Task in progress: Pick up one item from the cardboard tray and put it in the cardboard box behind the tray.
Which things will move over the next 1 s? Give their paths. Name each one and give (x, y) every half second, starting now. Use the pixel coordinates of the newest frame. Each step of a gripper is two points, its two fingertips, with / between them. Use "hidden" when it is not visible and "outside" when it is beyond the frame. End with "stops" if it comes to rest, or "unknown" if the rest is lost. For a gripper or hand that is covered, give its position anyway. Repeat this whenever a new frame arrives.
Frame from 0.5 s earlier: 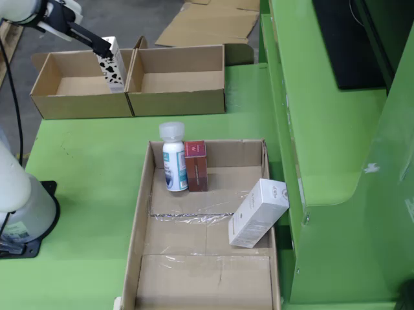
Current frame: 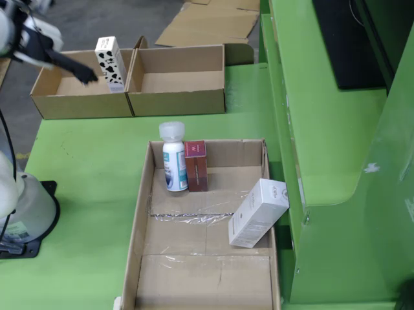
robot's right gripper: (45, 51)/(99, 80) (68, 123)/(111, 164) (69, 152)/(111, 197)

